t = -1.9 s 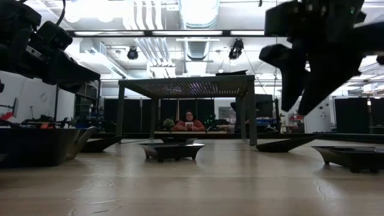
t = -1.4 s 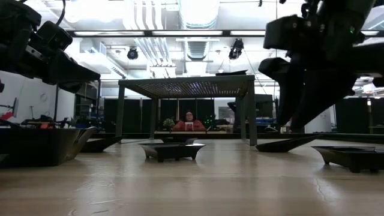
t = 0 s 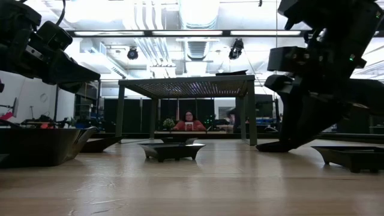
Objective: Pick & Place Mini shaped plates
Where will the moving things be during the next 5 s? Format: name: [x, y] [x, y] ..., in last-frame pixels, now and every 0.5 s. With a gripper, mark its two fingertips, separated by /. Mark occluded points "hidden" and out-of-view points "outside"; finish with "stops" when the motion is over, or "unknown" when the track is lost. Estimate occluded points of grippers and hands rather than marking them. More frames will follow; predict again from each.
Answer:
black boat-shaped plate: [284, 145] [284, 145] [283, 145] [264, 111] [240, 64] [228, 49] [227, 64] [227, 65] [227, 69] [228, 74] [228, 74]
robot's right gripper: [292, 147]/[284, 143] [292, 149]/[286, 145] [289, 147]/[289, 147] [276, 117]/[276, 117] [242, 52]/[242, 52] [231, 55]/[231, 55] [227, 64]/[227, 64] [227, 65]/[227, 65] [226, 69]/[226, 69] [225, 66]/[224, 65] [224, 66]/[224, 65]

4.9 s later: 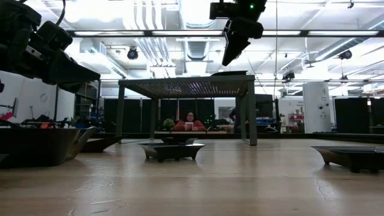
black square footed plate: [356, 158] [356, 158] [356, 158] [356, 158] [356, 158] [360, 159] [350, 156] [329, 151] [244, 48] [183, 38] [188, 68]
robot's right gripper: [224, 66]/[224, 65] [227, 56]/[227, 56] [280, 36]/[280, 36] outside/[361, 17] outside outside outside outside [266, 44]/[266, 44] [192, 36]/[192, 36] [189, 65]/[189, 65]

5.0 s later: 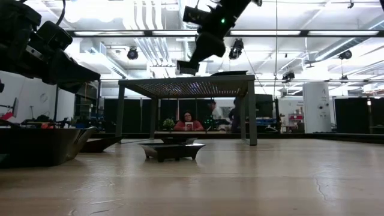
black square footed plate: [188, 68] [186, 76] hidden hidden hidden hidden hidden hidden hidden hidden hidden
robot's right gripper: [189, 65]/[189, 65] [187, 77]/[187, 77] [186, 83]/[186, 83] [185, 76]/[185, 73] [187, 36]/[185, 35] [213, 10]/[207, 12] [215, 45]/[205, 46] [195, 80]/[185, 76] [180, 135]/[174, 127] [189, 157]/[184, 150] [187, 157]/[186, 155]

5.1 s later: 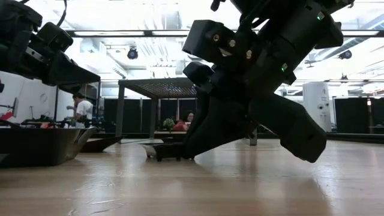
black square footed plate: [171, 152] [176, 88] [181, 23] [186, 46] [185, 63] [185, 72] [185, 76] [185, 77] hidden hidden hidden
robot's right gripper: [186, 155]/[186, 155] [180, 73]/[180, 73] [188, 13]/[188, 13] [191, 52]/[191, 52] [189, 66]/[189, 66] [184, 72]/[184, 72] [187, 78]/[187, 78] [187, 78]/[187, 77] [184, 72]/[184, 69] [186, 69]/[186, 67] [188, 65]/[188, 65]

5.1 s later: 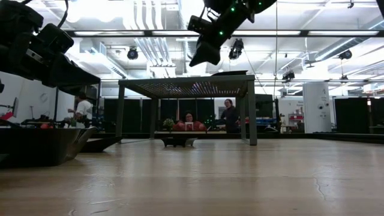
robot's right gripper: [189, 66]/[189, 66] [186, 69]/[186, 69] [187, 78]/[187, 78] [187, 80]/[187, 80] [186, 82]/[186, 82] [184, 70]/[184, 70] [184, 71]/[185, 70] [186, 75]/[187, 74] [189, 77]/[189, 77] stops

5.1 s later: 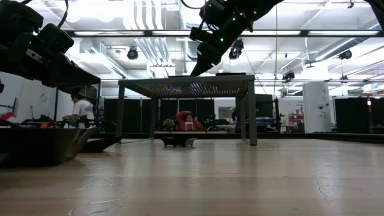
robot's right gripper: [190, 78]/[190, 78] [188, 74]/[188, 74] [187, 71]/[187, 71] [187, 65]/[187, 65] [189, 63]/[189, 63] [181, 66]/[180, 66] [179, 71]/[178, 71] [178, 74]/[177, 74] stops

